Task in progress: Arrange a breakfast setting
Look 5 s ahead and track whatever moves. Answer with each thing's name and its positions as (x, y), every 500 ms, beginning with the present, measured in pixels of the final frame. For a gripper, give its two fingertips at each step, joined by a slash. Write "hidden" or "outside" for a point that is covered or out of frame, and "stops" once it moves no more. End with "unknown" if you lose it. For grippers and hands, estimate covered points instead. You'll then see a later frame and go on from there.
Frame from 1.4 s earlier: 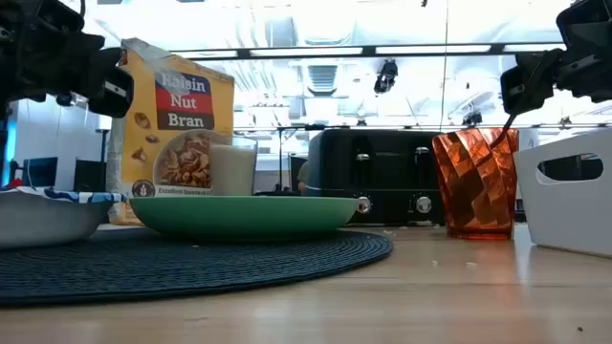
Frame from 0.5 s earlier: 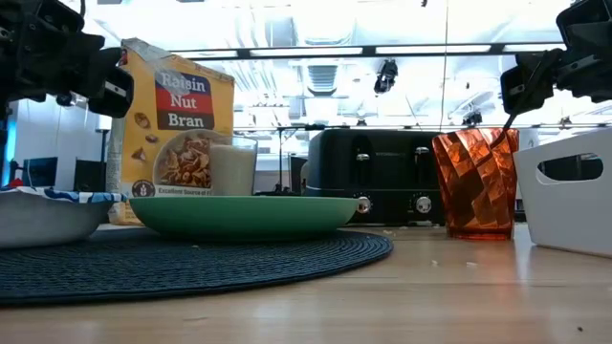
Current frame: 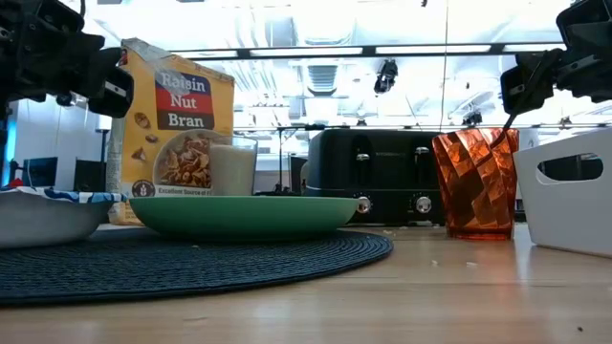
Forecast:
yellow Raisin Nut Bran cereal box: (174, 140) (174, 140) (174, 140) (174, 140) (174, 140) (174, 140) (174, 140) (174, 140) (180, 139) (193, 139) (205, 140)
robot's left gripper: (121, 55)/(109, 47) (121, 55)/(109, 47) (121, 55)/(109, 47) (115, 3)/outside outside outside outside outside outside (214, 23)/(213, 14) (217, 34)/(218, 26)
robot's right gripper: (566, 55)/(519, 80) (489, 119)/(507, 125) (511, 119)/(534, 121) (511, 120)/(534, 120) (511, 120)/(534, 120) (496, 116)/(515, 123) (465, 58)/(465, 78) (447, 48)/(448, 67) (421, 48)/(424, 63) (423, 62)/(425, 76) (425, 55)/(427, 71)

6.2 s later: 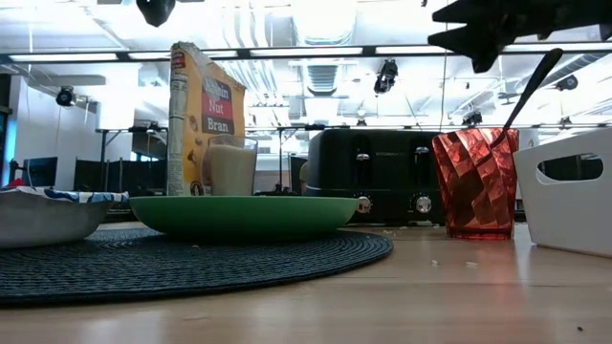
robot's right gripper: (431, 18)/(427, 38) (442, 0)/(432, 25) outside/(439, 16) outside outside outside outside/(481, 1) outside/(481, 2) outside/(481, 3) outside/(478, 11) outside/(476, 16)

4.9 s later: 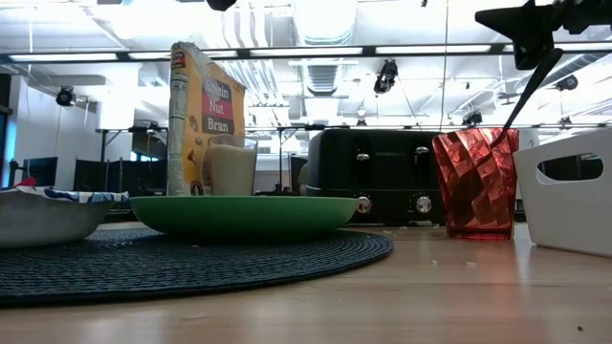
robot's right gripper: outside/(476, 16) outside/(477, 17) outside/(477, 19) outside/(477, 20) outside/(477, 15) outside outside outside (413, 23)/(429, 31) (430, 32)/(445, 37) (431, 42)/(448, 49)

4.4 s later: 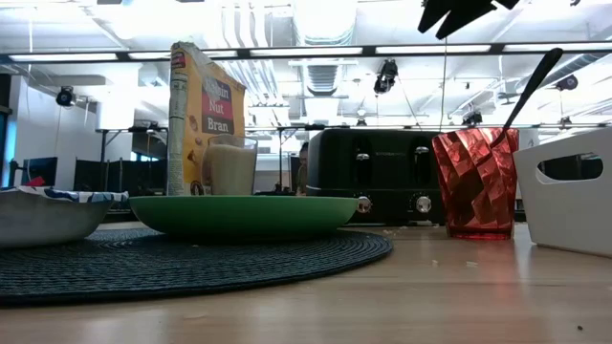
yellow Raisin Nut Bran cereal box: (205, 140) (205, 140) (205, 140) (205, 140) (205, 140) (205, 140) (205, 140) (202, 140) (200, 140) (193, 137) (185, 120)
robot's left gripper: outside outside outside (142, 86)/(151, 83) (152, 132)/(168, 134) (163, 146)/(180, 146) (166, 146)/(183, 147) (172, 152)/(191, 152) (179, 160)/(182, 161) (175, 143)/(175, 143) (165, 109)/(165, 109)
robot's right gripper: (423, 33)/(438, 38) (435, 43)/(452, 49) (409, 40)/(428, 47) (399, 56)/(419, 59) (398, 66)/(418, 66) (397, 66)/(417, 66) (392, 73)/(413, 72) (392, 79)/(412, 76) stops

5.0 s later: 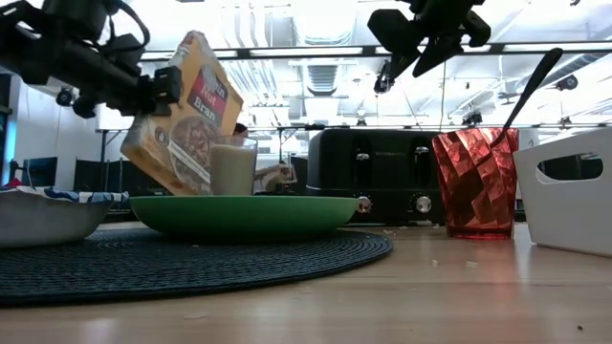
yellow Raisin Nut Bran cereal box: (185, 120) (188, 69) (210, 0) (218, 0) (226, 0) (229, 0) (229, 0) (245, 0) (268, 0) (290, 0) (292, 0)
robot's left gripper: (165, 109)/(165, 109) (161, 64)/(161, 64) outside outside outside outside outside outside outside outside outside
robot's right gripper: (392, 79)/(412, 76) (392, 78)/(412, 76) (390, 76)/(410, 74) (380, 72)/(397, 67) (378, 71)/(396, 67) (376, 42)/(386, 42) outside outside outside outside outside

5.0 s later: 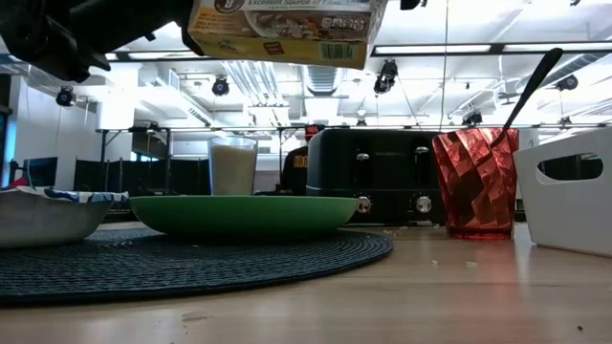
yellow Raisin Nut Bran cereal box: (292, 0) (295, 0) (299, 0) (302, 0) (298, 0) (288, 0) (290, 0) (258, 0) (182, 18) (105, 35) (41, 53)
robot's left gripper: outside outside (254, 30)/(248, 8) (256, 56)/(250, 36) (256, 67)/(253, 51) (267, 45)/(265, 33) (267, 37)/(267, 36) (227, 28)/(227, 27) outside outside outside
robot's right gripper: outside outside outside outside outside outside outside outside outside/(376, 2) outside/(371, 11) outside/(370, 12)

